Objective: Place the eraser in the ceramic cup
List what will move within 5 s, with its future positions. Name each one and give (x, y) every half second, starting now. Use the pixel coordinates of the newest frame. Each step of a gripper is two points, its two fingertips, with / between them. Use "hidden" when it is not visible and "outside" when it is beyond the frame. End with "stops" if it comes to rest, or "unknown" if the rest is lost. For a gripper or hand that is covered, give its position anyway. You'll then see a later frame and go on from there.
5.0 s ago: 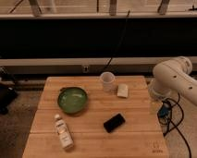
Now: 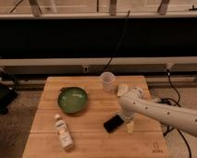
black eraser: (114, 123) (115, 121) (115, 119) (115, 117) (116, 115) (116, 113) (117, 111) (117, 109) (117, 107) (118, 105) (118, 103)
robot's right gripper: (128, 132)/(116, 115) (128, 132)/(116, 115) (127, 131)/(117, 116) (128, 131)/(117, 115) (126, 128)/(119, 119) (124, 124)/(123, 122) (125, 122)/(124, 120) (127, 119)/(126, 117) (128, 116)/(127, 114) (128, 109)/(127, 107) (127, 101)/(126, 100)

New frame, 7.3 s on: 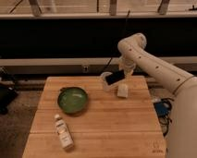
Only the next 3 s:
black eraser: (115, 77) (115, 75) (114, 72) (114, 72) (113, 72) (112, 72) (113, 73)
robot's right gripper: (124, 75)/(123, 74) (124, 71)/(123, 70) (123, 69)/(122, 68) (123, 69)/(122, 68) (122, 70)/(120, 67) (124, 74)/(115, 63) (126, 75)/(114, 62)

